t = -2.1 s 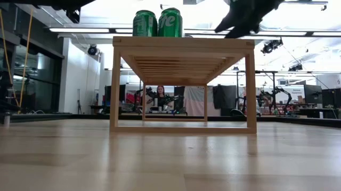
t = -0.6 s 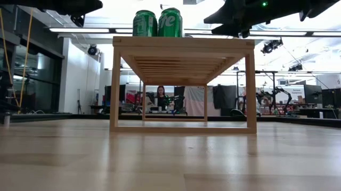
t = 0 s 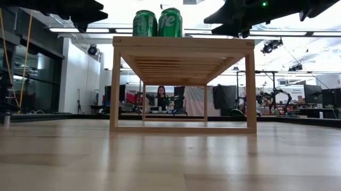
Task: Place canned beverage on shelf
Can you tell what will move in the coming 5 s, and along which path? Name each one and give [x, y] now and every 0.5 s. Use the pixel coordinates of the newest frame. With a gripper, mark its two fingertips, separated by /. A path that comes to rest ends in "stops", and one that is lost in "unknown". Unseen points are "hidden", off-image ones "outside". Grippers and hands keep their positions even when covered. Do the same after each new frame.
robot's left gripper: [108, 16]/[105, 10] [105, 18]/[93, 1] [51, 21]/outside outside outside outside outside outside outside outside outside

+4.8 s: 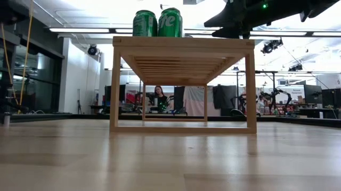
red Coca-Cola can: hidden [61, 3] [116, 9] [133, 14] [136, 16] [139, 16] stops
robot's left gripper: outside outside outside [131, 18]/[132, 9] [136, 21]/[137, 10] [141, 19]/[142, 8] [143, 19]/[142, 8] [145, 21]/[144, 11] [147, 14]/[146, 1] outside outside

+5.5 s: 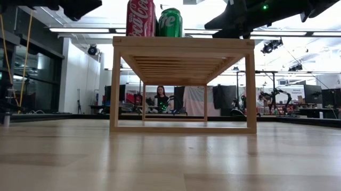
robot's left gripper: [103, 3]/outside [102, 3]/outside [103, 8]/outside [103, 14]/[93, 2] [102, 19]/[92, 4] [102, 22]/[92, 3] stops
robot's right gripper: [205, 28]/[212, 36] [205, 27]/[211, 35] [202, 14]/[208, 31] [272, 7]/[288, 24] outside outside outside outside outside outside outside

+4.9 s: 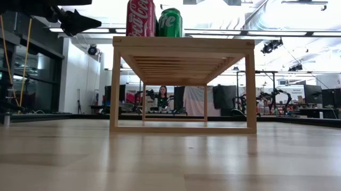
red Coca-Cola can: hidden hidden hidden hidden hidden [182, 3] [187, 12] [191, 12] [198, 13] [204, 14] [204, 14]
robot's left gripper: [102, 24]/[93, 4] [103, 26]/[94, 7] [103, 26]/[94, 7] [103, 18]/outside [104, 15]/outside [104, 15]/outside [104, 15]/outside [104, 16]/outside stops
robot's right gripper: outside outside outside outside outside outside outside/[202, 10] outside/[201, 14] [182, 3]/[195, 15] outside/[186, 7] outside

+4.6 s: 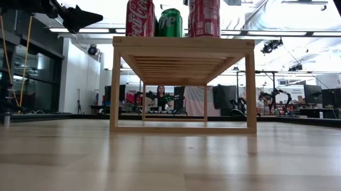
red Coca-Cola can: [204, 14] [204, 14] [204, 14] [204, 14] [204, 14] [200, 14] [192, 15] [183, 15] [176, 15] [171, 16] [170, 17]
robot's right gripper: outside/[186, 6] outside outside outside [257, 15]/[261, 24] [233, 20]/[233, 21] [218, 36]/[218, 36] [202, 39]/[202, 39] [191, 25]/[191, 25] [180, 32]/[180, 32] [174, 25]/[174, 25]

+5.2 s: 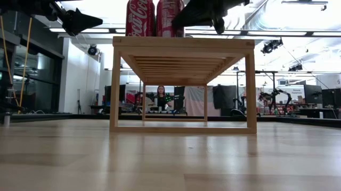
robot's right gripper: [173, 26]/[173, 26] [177, 5]/[177, 5] [226, 18]/[226, 18] [234, 48]/[234, 48] [219, 13]/[220, 19] outside/[291, 4] outside stops

